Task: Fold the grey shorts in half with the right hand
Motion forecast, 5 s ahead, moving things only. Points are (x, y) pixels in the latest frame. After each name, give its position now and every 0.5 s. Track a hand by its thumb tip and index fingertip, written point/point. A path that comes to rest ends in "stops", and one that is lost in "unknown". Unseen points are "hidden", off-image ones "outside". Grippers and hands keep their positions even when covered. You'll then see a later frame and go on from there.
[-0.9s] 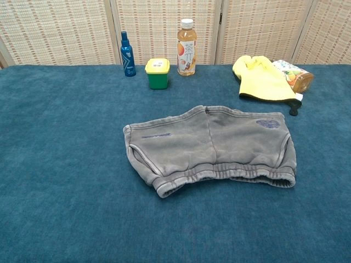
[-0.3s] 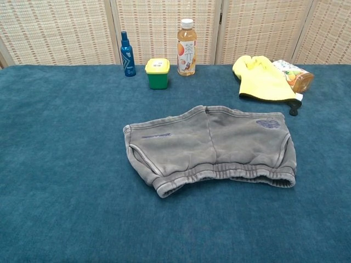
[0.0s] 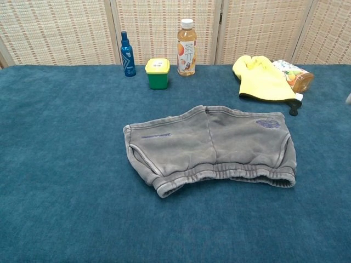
grey shorts: (213, 147) (213, 147) (213, 147) (213, 146) (236, 149) (247, 150) (224, 148) (210, 150) stops
right robot hand: outside (314, 153)/(303, 132) (289, 156)/(279, 139) (284, 155)/(278, 146) (321, 148)/(312, 140) (315, 121)/(306, 110) (239, 120)/(228, 110) (197, 137)/(182, 122) (185, 146)/(149, 103) (210, 123)/(174, 69) (319, 105)/(290, 51)

